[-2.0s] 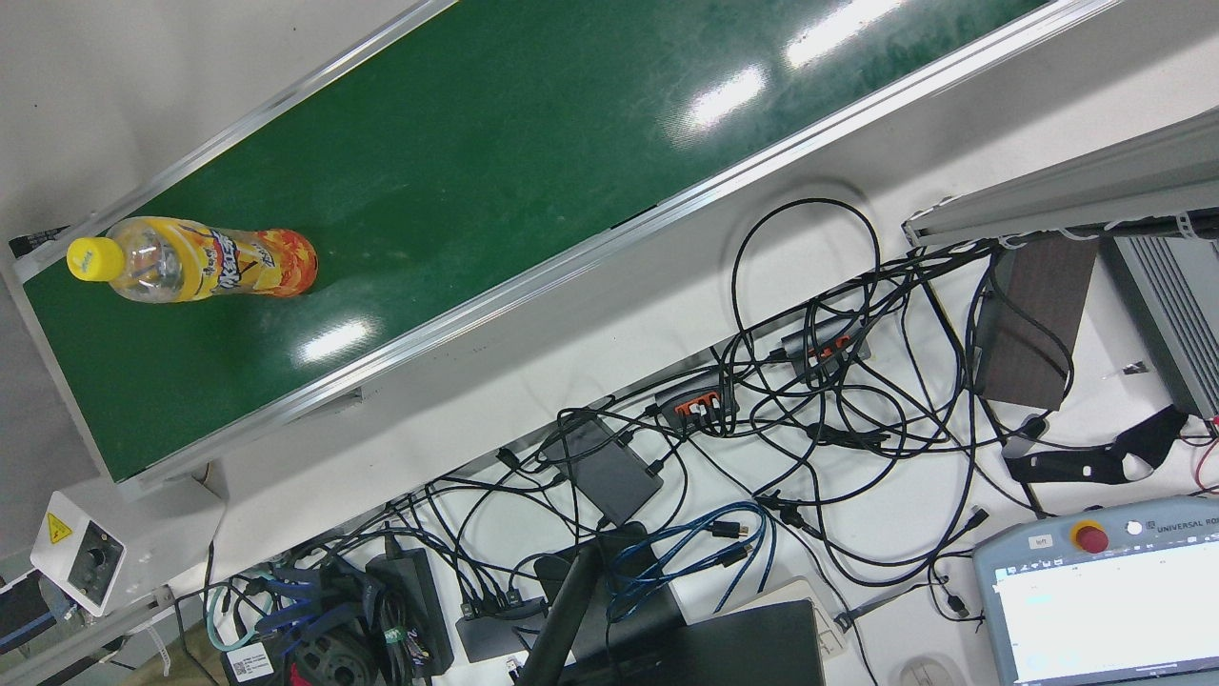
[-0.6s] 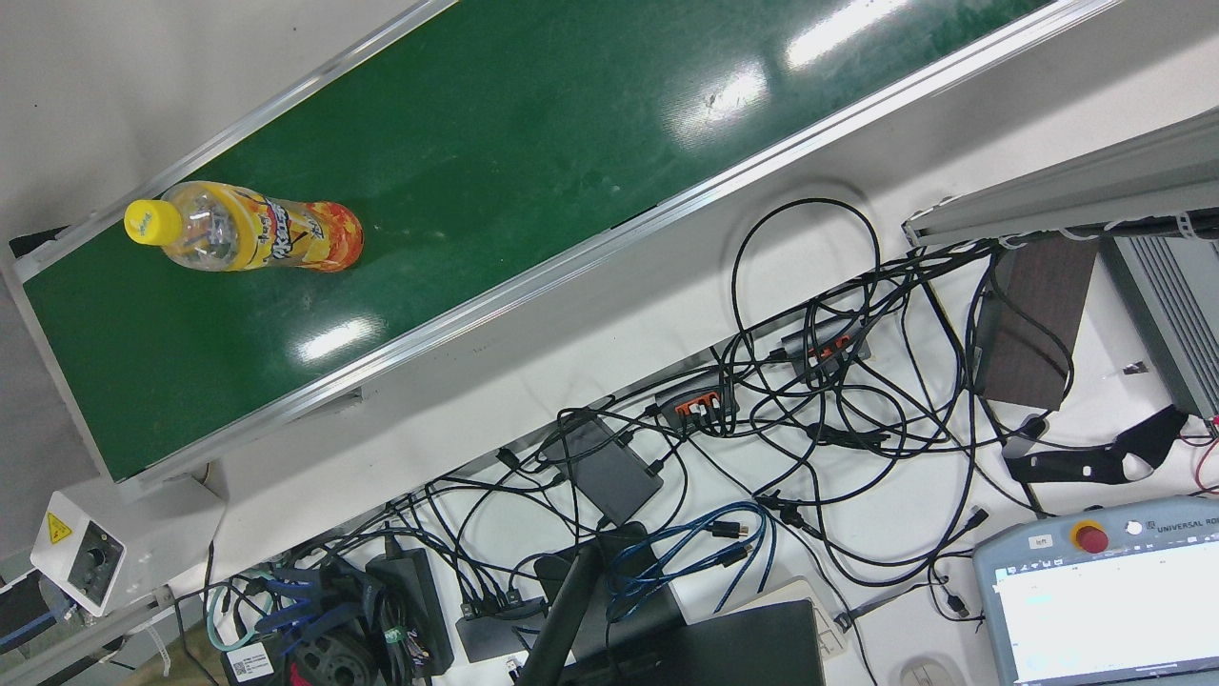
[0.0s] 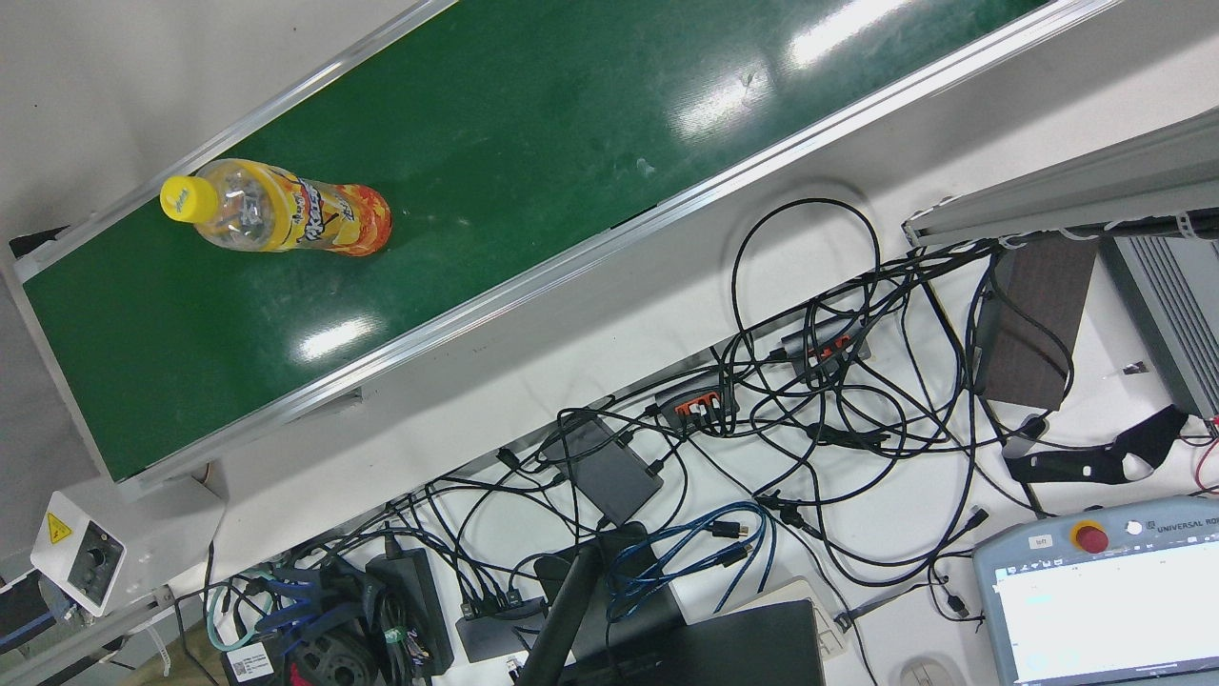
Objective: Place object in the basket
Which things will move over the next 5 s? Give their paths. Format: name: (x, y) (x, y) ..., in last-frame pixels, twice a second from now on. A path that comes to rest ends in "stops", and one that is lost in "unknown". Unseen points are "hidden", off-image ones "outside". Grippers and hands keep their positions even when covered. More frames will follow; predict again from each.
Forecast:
iced tea bottle with yellow cap: (278, 210) (295, 199) (313, 188) (332, 176) (354, 162) (379, 147) (400, 134) (428, 118) (453, 104) (472, 92) (491, 80)

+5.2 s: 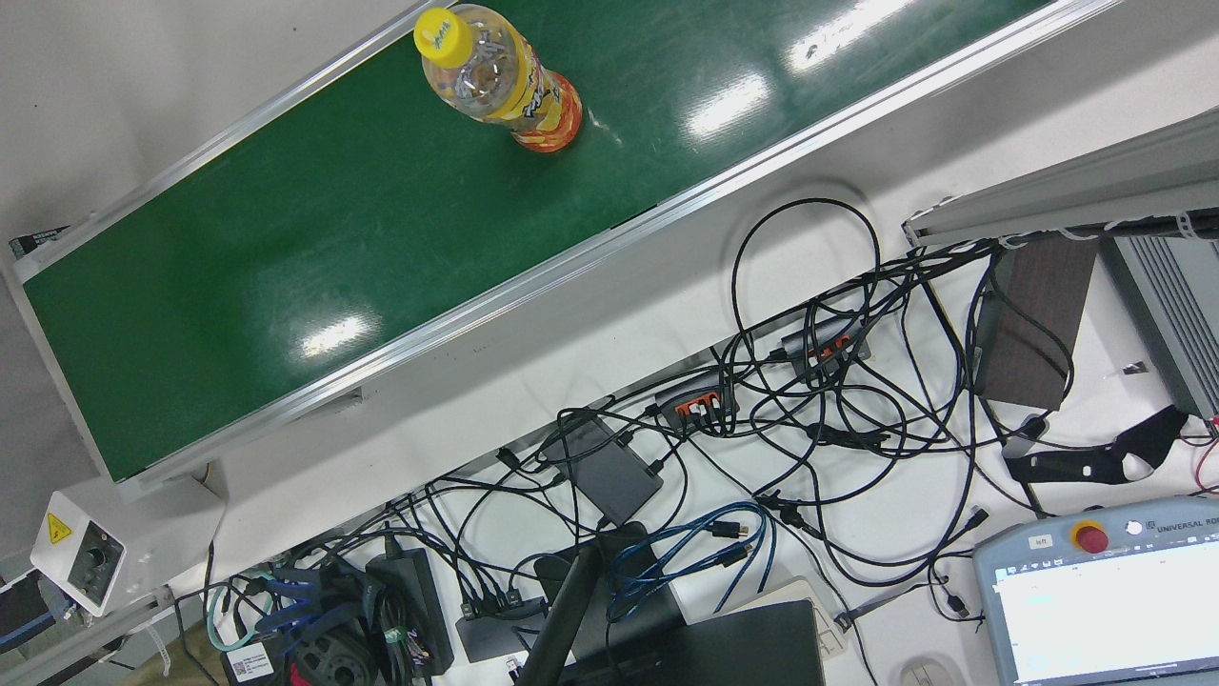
iced tea bottle with yellow cap: (497, 76) (527, 60) (556, 43) (582, 28) (613, 20) (643, 11) (672, 3) (698, 0) (721, 0) (744, 0) (767, 0)

